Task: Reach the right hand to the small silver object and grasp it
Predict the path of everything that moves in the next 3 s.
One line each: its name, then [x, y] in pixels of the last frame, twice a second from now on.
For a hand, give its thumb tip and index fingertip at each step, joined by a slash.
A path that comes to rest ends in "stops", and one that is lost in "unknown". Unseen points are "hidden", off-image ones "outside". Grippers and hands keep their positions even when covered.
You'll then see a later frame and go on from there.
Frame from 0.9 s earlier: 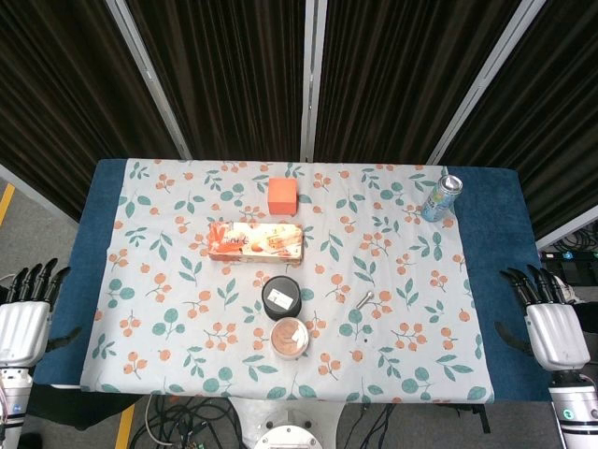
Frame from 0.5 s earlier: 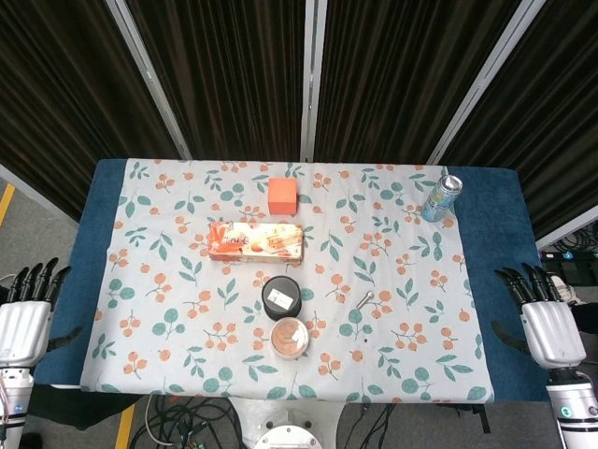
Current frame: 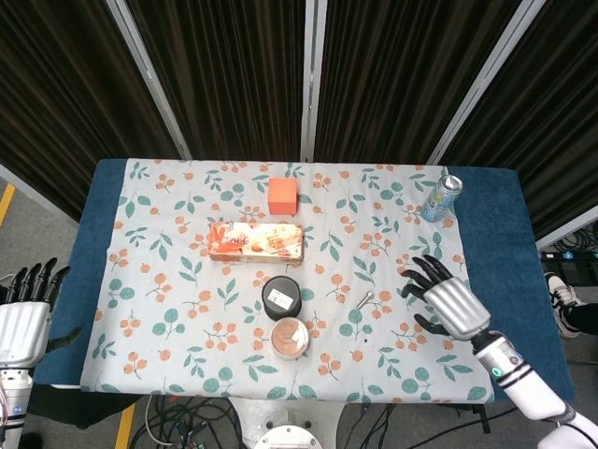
right robot hand: [415, 315]/[404, 297] [375, 307]/[363, 296] [365, 309]/[355, 300] [362, 308]/[355, 301] [368, 303]/[364, 298] [370, 301]/[366, 294] [370, 300]/[361, 285]

